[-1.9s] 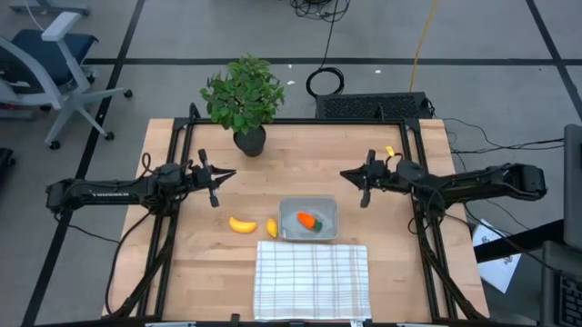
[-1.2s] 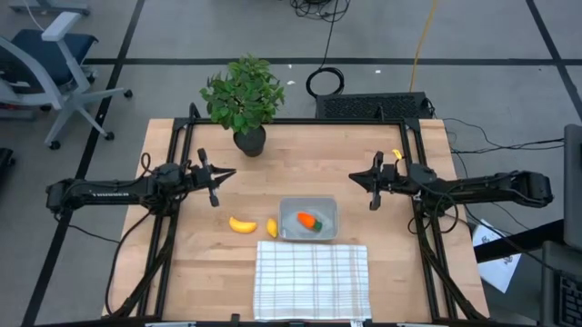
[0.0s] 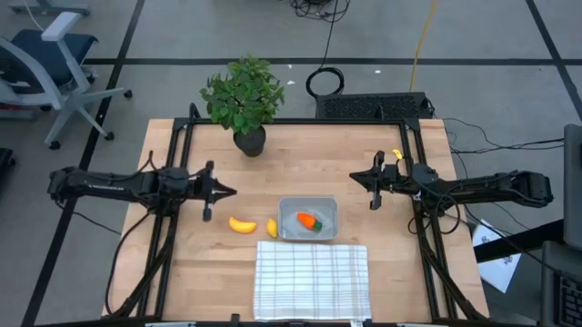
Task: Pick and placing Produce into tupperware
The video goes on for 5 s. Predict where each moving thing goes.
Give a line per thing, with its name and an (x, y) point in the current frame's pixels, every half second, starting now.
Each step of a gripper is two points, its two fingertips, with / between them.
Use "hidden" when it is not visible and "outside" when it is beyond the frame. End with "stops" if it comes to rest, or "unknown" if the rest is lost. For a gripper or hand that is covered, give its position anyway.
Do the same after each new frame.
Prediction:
robot's left gripper: (237, 192)/(237, 193) (242, 194)/(242, 195) (245, 206)/(245, 208) (242, 210)/(242, 211) (242, 218)/(242, 224) (246, 217)/(243, 235) stops

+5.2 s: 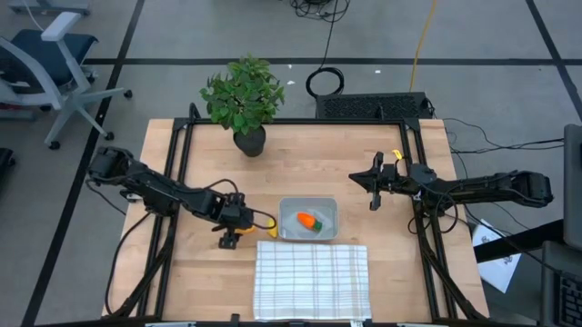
yellow toy banana: (242, 225) (242, 225) (242, 225) (242, 225) (242, 224) hidden hidden (265, 193) (286, 203) (297, 214) (304, 223)
robot's left gripper: (246, 217)/(243, 235) (246, 218)/(242, 235) (247, 216)/(242, 233) (247, 220)/(244, 232) (247, 221)/(244, 230) (247, 208)/(244, 217) (256, 196)/(253, 206) (267, 193)/(265, 202) (288, 199)/(285, 209) (305, 211)/(301, 220) (308, 220)/(304, 229)

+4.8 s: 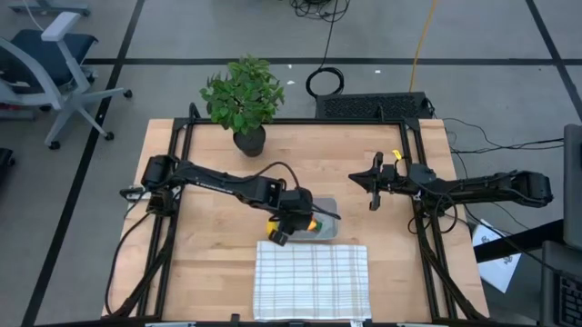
robot's left gripper: (305, 219)/(300, 228) (309, 224)/(304, 233) (306, 224)/(301, 233) (304, 229)/(299, 237) (302, 227)/(297, 235) (302, 228)/(297, 236) (304, 227)/(298, 237) (304, 226)/(298, 235) (297, 215)/(295, 219) (290, 209)/(290, 209) (277, 195)/(277, 195)

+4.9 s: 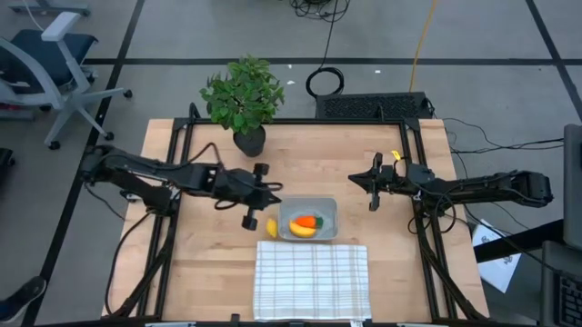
robot's left gripper: (281, 200)/(281, 200) (262, 188)/(262, 188) (248, 182)/(248, 182) (241, 186)/(241, 186) (241, 190)/(241, 190) (241, 192)/(241, 194) (241, 199)/(241, 200) (249, 214)/(249, 215) (258, 220)/(257, 223) (262, 215)/(258, 228) (264, 205)/(262, 227)

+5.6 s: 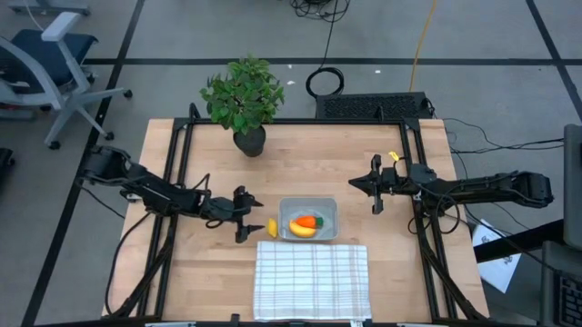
robot's left gripper: (264, 206)/(265, 227) (267, 205)/(267, 226) (267, 212)/(265, 235) (267, 210)/(265, 234) (269, 212)/(265, 235) (272, 212)/(267, 235) (276, 216)/(271, 238) (278, 214)/(273, 237) stops

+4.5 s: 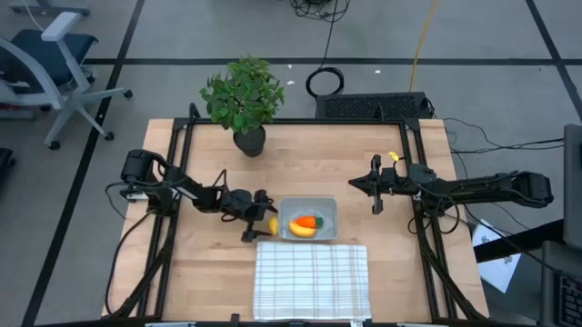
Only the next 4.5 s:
yellow toy lemon: (273, 225) (274, 226) (275, 226) (275, 226) (276, 227) (274, 225) (271, 220) (270, 214) (275, 211) (279, 207)
robot's left gripper: (279, 214)/(272, 236) (282, 216)/(274, 238) (281, 216)/(274, 238) (280, 221)/(275, 234) (279, 223)/(275, 235) (277, 221)/(272, 232) (272, 214)/(268, 227) (271, 208)/(267, 221) (269, 203)/(265, 217) (275, 198)/(272, 213)

